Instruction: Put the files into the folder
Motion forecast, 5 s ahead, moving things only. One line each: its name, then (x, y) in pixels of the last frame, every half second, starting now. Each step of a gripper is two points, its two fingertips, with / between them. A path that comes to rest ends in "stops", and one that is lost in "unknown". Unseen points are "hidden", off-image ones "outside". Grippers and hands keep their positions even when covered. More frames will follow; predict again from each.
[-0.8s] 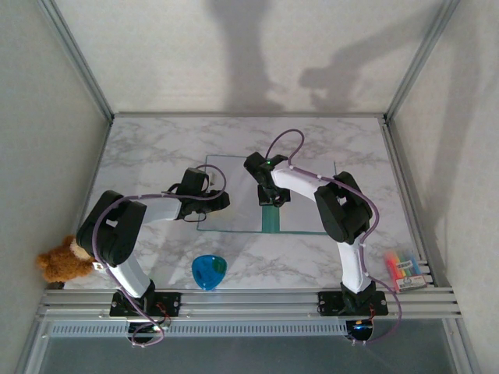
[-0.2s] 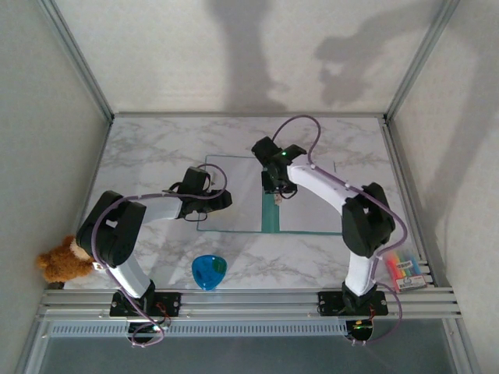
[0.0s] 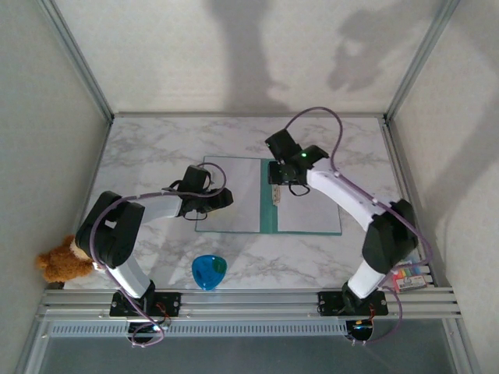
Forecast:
green folder: (267, 195) (265, 196) (265, 196) (265, 196) (265, 196) (267, 196) (267, 196) (268, 195) (264, 192) (244, 181) (226, 171)
white paper sheets: (307, 195) (304, 196) (304, 196) (304, 196) (304, 196) (305, 195) (305, 194) (305, 194) (303, 194) (278, 187) (252, 180)
robot's left gripper: (216, 204)/(230, 200) (204, 190)/(226, 182) (184, 187)/(206, 172) (186, 225)/(201, 215) (188, 227)/(199, 220) (192, 229)/(202, 223) (193, 232)/(201, 226) (194, 228)/(199, 224) (194, 218)/(195, 218) (178, 191)/(178, 191) (169, 171)/(169, 171)
robot's right gripper: (275, 176)/(288, 176) (291, 178)/(314, 180) (298, 179)/(324, 183) (294, 181)/(320, 185) (298, 183)/(322, 190) (297, 186)/(321, 193) (297, 190)/(321, 198) (294, 192)/(317, 200) (295, 190)/(317, 198) (295, 180)/(318, 188) (295, 184)/(318, 191)

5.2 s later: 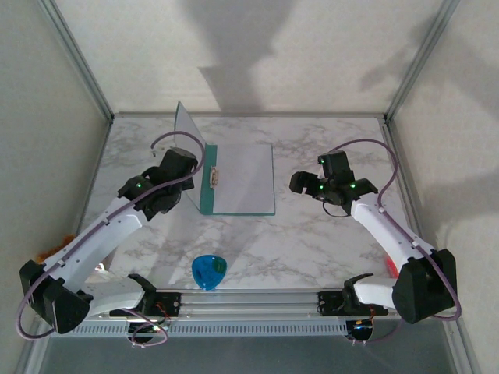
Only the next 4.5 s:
green folder: (221, 169) (229, 169) (235, 171) (237, 173) (235, 177) stops
robot's left gripper: (174, 170)/(174, 170) (206, 169)/(207, 169) (237, 175)/(238, 175) (256, 188)/(256, 188) (254, 191)/(267, 193) (249, 173)/(274, 176) (166, 152)/(195, 142) (113, 189)/(137, 172) (118, 188)/(143, 174) (127, 185)/(153, 175)
robot's right gripper: (295, 184)/(318, 191) (295, 183)/(319, 191) (302, 183)/(326, 192) (303, 185)/(327, 195) (304, 185)/(328, 195) (313, 180)/(339, 191) (329, 171)/(357, 182) (334, 177)/(361, 184) (329, 178)/(355, 181) (326, 180)/(351, 182)

